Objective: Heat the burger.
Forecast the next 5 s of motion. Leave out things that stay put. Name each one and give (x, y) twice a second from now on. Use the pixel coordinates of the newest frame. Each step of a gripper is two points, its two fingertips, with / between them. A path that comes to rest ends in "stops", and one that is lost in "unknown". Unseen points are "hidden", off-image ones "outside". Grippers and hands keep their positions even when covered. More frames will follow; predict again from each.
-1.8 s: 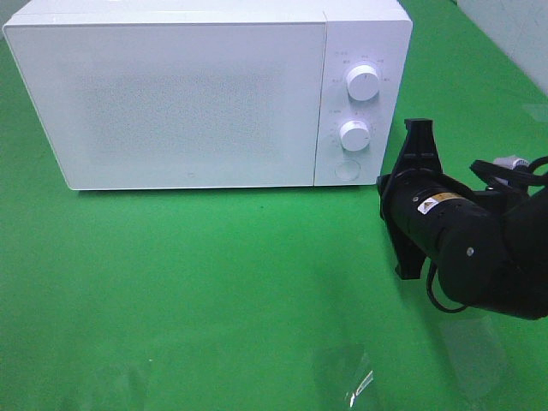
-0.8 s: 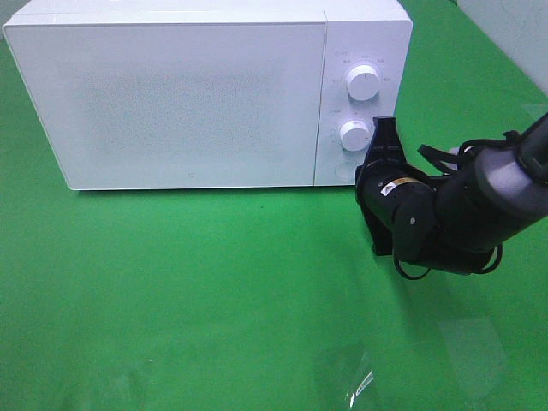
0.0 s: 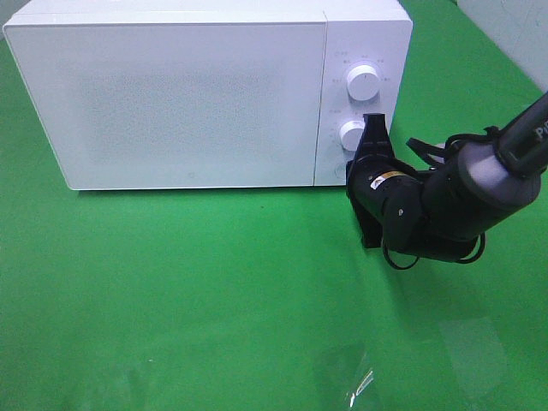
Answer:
white microwave door: (176, 104) (176, 104) (176, 104) (176, 104) (163, 119) (132, 156) (103, 183) (98, 185) stops
black robot gripper: (353, 169)/(353, 174) (351, 169)/(351, 174) (349, 168)/(349, 173) (347, 167)/(347, 173) (345, 167)/(345, 172) (344, 166)/(344, 172) (346, 166)/(346, 171) (351, 167)/(351, 173) (343, 180)/(344, 185) (334, 192)/(337, 196) (333, 224)/(337, 228)

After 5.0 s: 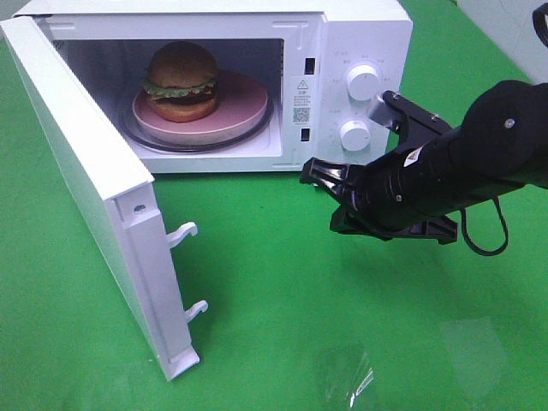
black robot gripper: (333, 224)/(337, 228) (349, 241)/(355, 243) (360, 241)/(366, 240) (358, 247)/(364, 245) (351, 237)/(363, 210) (349, 209)/(356, 158) (336, 182)/(330, 128) (279, 186)/(276, 130) (255, 172)/(250, 120) (232, 166)/(228, 115) (218, 160)/(214, 113)

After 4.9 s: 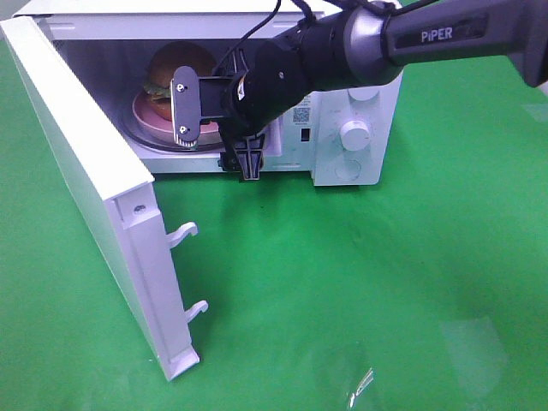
pink plate: (200, 107) (200, 107) (206, 108) (213, 111) (210, 118) (207, 122) (204, 126) (205, 139) (236, 153) (266, 166) (314, 187)
burger with lettuce: (181, 82) (181, 82) (190, 82) (202, 83) (197, 91) (192, 95) (187, 96) (188, 108) (217, 119) (247, 131) (293, 147)
black robot gripper: (219, 161)/(216, 113) (212, 158)/(209, 115) (208, 149)/(206, 120) (210, 140)/(209, 128) (215, 144)/(213, 132) (222, 145)/(220, 134) (235, 148)/(232, 138) (252, 160)/(249, 150) (286, 181)/(284, 171) (320, 202)/(318, 192) (377, 238)/(374, 229)

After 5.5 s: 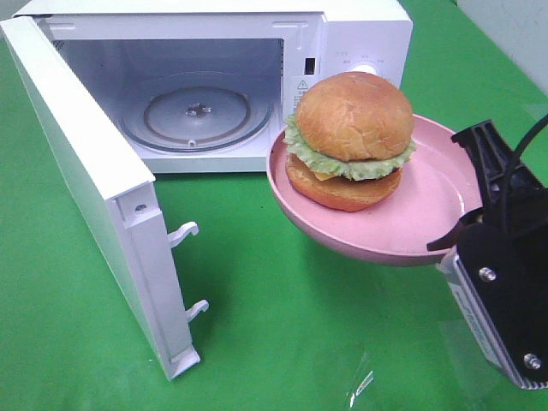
pink plate: (376, 187) (452, 175) (532, 176) (546, 178) (546, 160) (546, 147) (546, 155) (546, 163) hidden hidden (546, 240)
burger with lettuce: (349, 141) (426, 121) (508, 125) (543, 134) hidden hidden hidden hidden hidden hidden hidden
black robot gripper: (432, 253)/(429, 246) (503, 255)/(497, 238) outside outside outside (546, 196)/(546, 185) (546, 201)/(546, 190) (546, 207)/(546, 197) (546, 217)/(546, 207) (541, 235)/(542, 224) (528, 255)/(530, 244)

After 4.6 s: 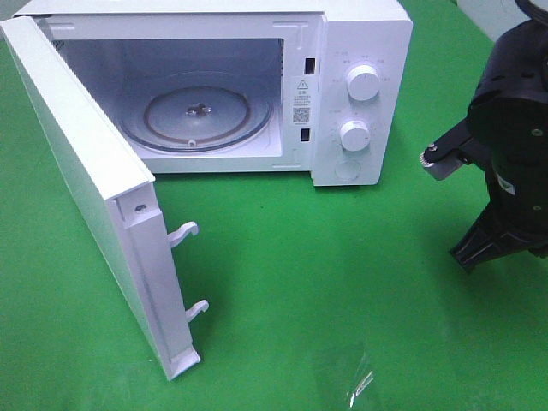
pink plate: hidden (546, 240) (546, 252) (546, 273) (546, 284) (546, 286) stops
black robot gripper: (539, 238)/(541, 228) (525, 259)/(527, 249) (523, 273)/(525, 263) (520, 293)/(523, 283) (512, 299)/(522, 287) (500, 294)/(520, 278) (488, 289)/(519, 269) (498, 277)/(526, 255) (521, 262)/(538, 237) (539, 249)/(546, 223) outside

